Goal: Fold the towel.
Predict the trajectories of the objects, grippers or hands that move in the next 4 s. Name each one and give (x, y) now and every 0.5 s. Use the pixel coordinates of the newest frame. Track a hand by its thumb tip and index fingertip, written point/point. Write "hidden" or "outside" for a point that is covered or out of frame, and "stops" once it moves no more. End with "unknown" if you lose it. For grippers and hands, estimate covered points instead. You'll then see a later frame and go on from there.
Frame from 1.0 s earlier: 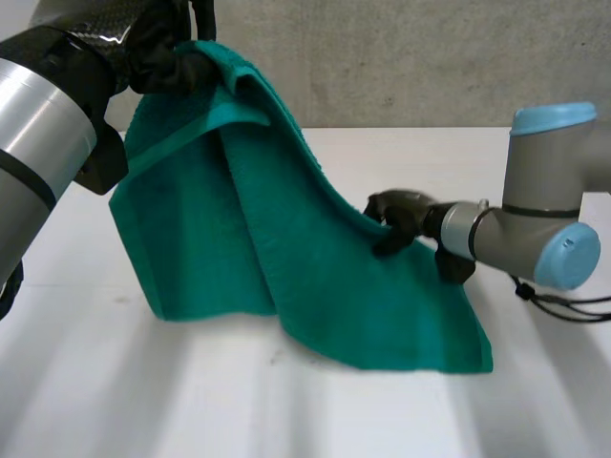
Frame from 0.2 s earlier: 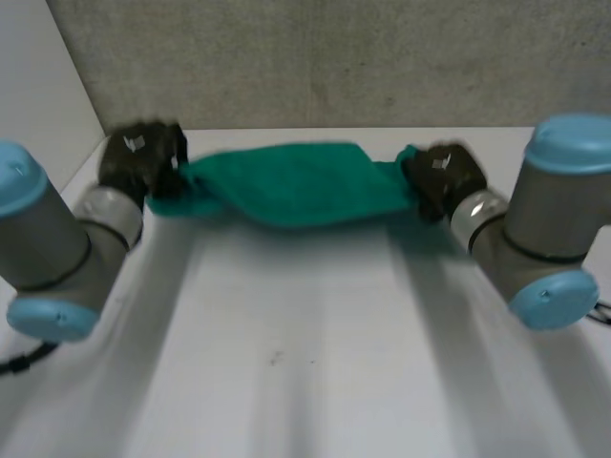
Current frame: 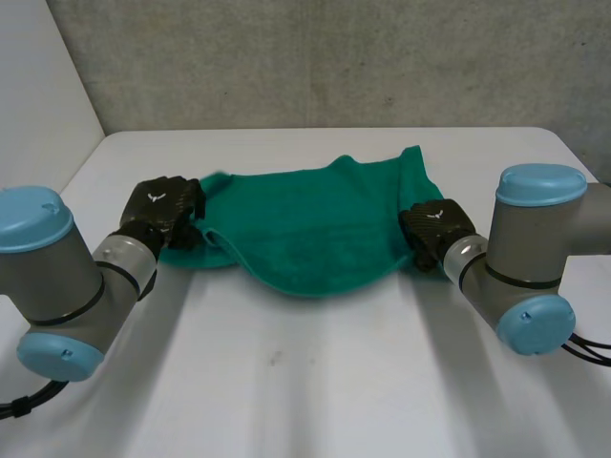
green towel: (311, 221) (313, 219) (305, 231) (304, 230) (316, 222) (322, 212) (310, 89) (312, 198) (315, 214)
left hand: (199, 239)/(200, 216) (181, 243)/(179, 222) (188, 309)/(207, 235) (208, 306)/(211, 259) (164, 242)/(169, 215) (162, 300)/(180, 270) outside (170, 243)/(176, 215) (168, 267)/(176, 240)
right hand: (419, 264)/(406, 238) (432, 280)/(434, 248) (449, 264)/(437, 244) (456, 255)/(443, 232) (478, 238)/(466, 221) (473, 306)/(457, 295) outside (460, 236)/(445, 204) (473, 258)/(458, 226)

